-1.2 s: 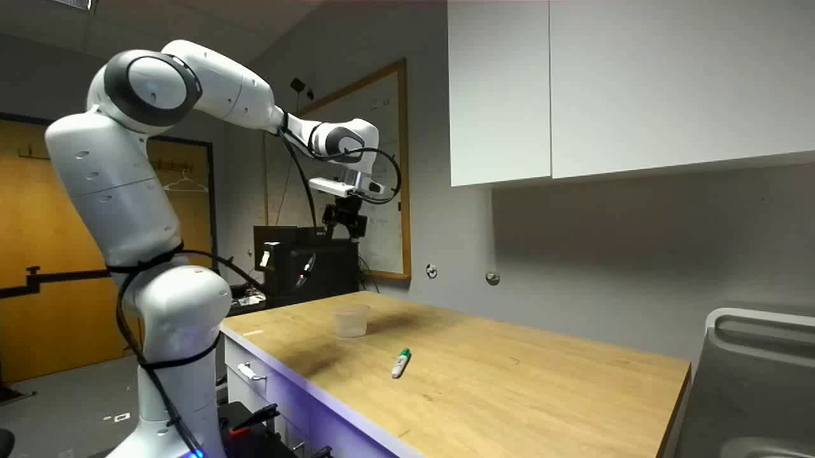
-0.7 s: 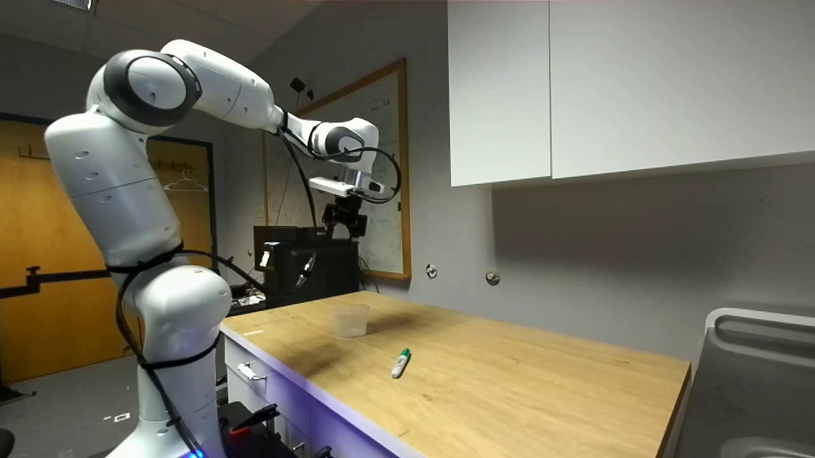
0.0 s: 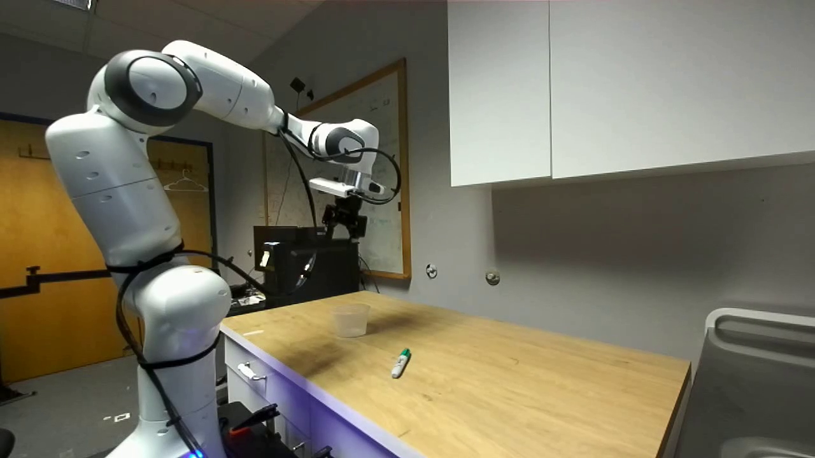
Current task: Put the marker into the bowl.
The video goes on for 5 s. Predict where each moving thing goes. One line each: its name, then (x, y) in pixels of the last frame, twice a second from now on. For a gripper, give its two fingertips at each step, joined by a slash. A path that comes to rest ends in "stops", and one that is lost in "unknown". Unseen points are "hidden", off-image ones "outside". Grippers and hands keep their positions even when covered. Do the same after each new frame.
marker with green cap: (401, 364) (401, 364) (401, 364) (401, 364) (401, 364) (401, 364) (401, 364) (400, 363) (398, 355) (401, 328) (405, 300)
gripper: (349, 248)/(329, 239) (354, 255)/(334, 246) (370, 274)/(352, 264) (388, 294)/(370, 283) (413, 318)/(391, 311) (418, 332)/(392, 323) (416, 358)/(388, 344) (413, 371)/(391, 360) (406, 366)/(397, 361) (406, 351)/(399, 347) (407, 302)/(404, 299)

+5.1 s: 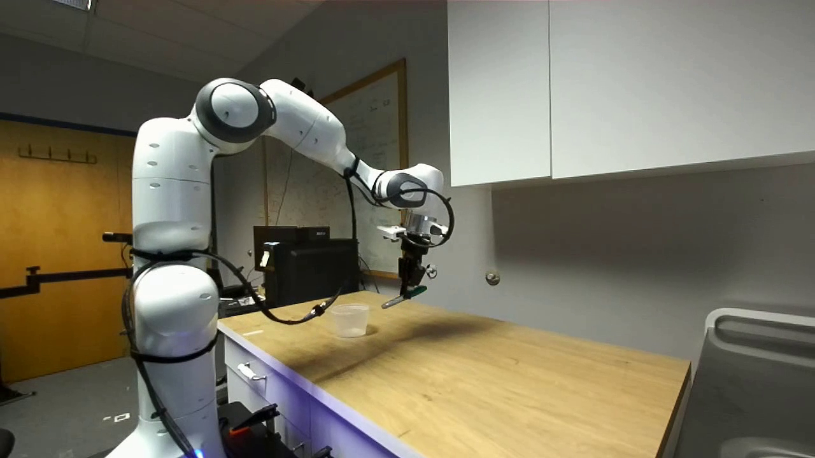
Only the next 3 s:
marker with green cap: (405, 296) (411, 274) (410, 269) (399, 269) (383, 281) (370, 298) (367, 304)
gripper: (407, 297)/(404, 294) (411, 272)/(410, 269) (411, 270)/(411, 268) (399, 266)/(400, 263) (383, 281)/(384, 279) (370, 297)/(371, 295) (365, 307)/(367, 304)

